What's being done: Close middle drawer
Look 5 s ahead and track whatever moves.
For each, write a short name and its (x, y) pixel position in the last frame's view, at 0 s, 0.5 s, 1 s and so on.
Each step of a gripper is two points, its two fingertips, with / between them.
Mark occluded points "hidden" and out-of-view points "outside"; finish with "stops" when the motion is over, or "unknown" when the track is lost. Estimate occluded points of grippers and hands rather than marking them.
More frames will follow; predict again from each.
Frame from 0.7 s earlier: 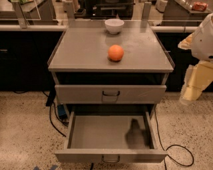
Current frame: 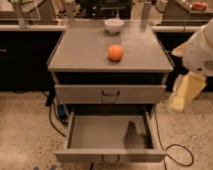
robot gripper: (176, 110)/(170, 107) (158, 133)/(154, 129) (152, 137)/(149, 134) (154, 128)/(151, 124) (154, 134)/(151, 129) (153, 147)/(149, 141) (152, 160)/(148, 154) (148, 166)/(145, 160) (144, 169)/(141, 165) (141, 169)/(139, 165) (139, 169)/(136, 165)

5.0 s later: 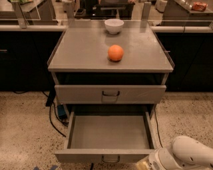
grey drawer with metal handle: (110, 136) (110, 136) (110, 136) (110, 136) (110, 132) (110, 129) (110, 127) (110, 126) (110, 124) (110, 120) (110, 118)
robot gripper: (139, 169)/(136, 165) (133, 167)/(131, 161) (130, 164)/(128, 159) (129, 162)/(127, 157) (130, 156)/(129, 151) (132, 149)/(130, 144) (130, 148)/(128, 143) (130, 145)/(128, 140) (129, 141)/(128, 137) (130, 136)/(129, 132) (129, 133)/(128, 129)

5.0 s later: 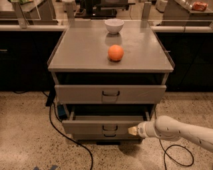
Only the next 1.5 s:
robot gripper: (129, 133)/(128, 129) (130, 130)/(129, 126) (131, 127)/(130, 123) (131, 126)/(131, 122)

